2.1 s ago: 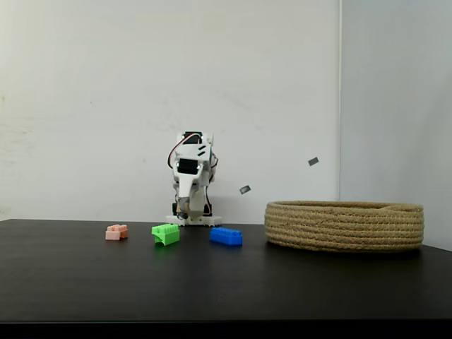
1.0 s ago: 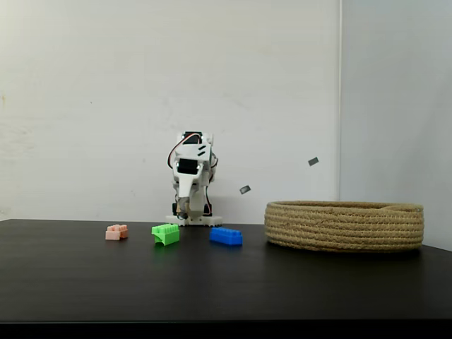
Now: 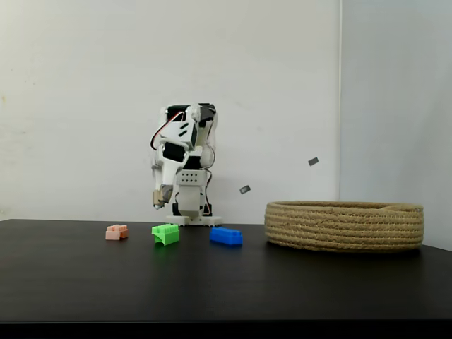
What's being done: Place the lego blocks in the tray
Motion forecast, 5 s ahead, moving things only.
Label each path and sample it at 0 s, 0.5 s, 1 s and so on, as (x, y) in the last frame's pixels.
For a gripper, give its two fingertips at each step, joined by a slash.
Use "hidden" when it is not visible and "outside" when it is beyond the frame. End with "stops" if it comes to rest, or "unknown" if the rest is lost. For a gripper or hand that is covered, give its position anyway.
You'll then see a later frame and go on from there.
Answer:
pink lego block: (117, 232) (117, 232) (117, 232) (117, 232) (114, 232) (162, 211) (222, 185) (270, 164) hidden hidden hidden
gripper: (157, 209)/(162, 203) (142, 240)/(172, 240) (107, 243)/(141, 245) (107, 254)/(141, 256) (108, 260)/(123, 261) (115, 254)/(124, 254) (187, 186)/(194, 185) (280, 177)/(288, 172) (311, 174)/(327, 161) (257, 183)/(279, 174) (189, 192)/(214, 188)

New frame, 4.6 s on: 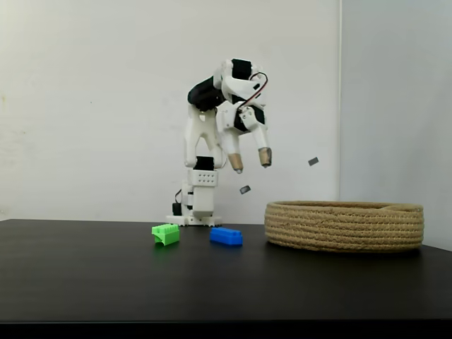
green lego block: (166, 234) (166, 234) (166, 234) (163, 233) (210, 177) hidden hidden hidden hidden hidden hidden
gripper: (242, 178)/(264, 170) (176, 197)/(201, 194) (152, 245)/(183, 245) (157, 258)/(166, 258) (194, 185)/(203, 184) (275, 161)/(283, 157) (297, 171)/(329, 148) (228, 186)/(263, 181) (188, 208)/(224, 209) (193, 231)/(231, 232) (205, 250)/(243, 251)

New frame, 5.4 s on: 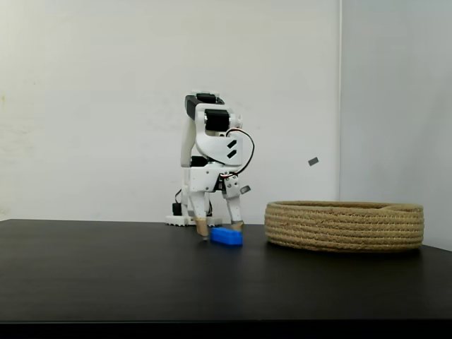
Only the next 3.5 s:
blue lego block: (226, 237) (221, 218) (289, 155) (324, 205) hidden hidden hidden hidden
gripper: (206, 256)/(234, 257) (216, 229)/(227, 229) (289, 168)/(299, 165) (308, 170)/(331, 156) (254, 178)/(254, 178) (210, 219)/(210, 219) (203, 216)/(203, 216) (204, 214)/(204, 214)

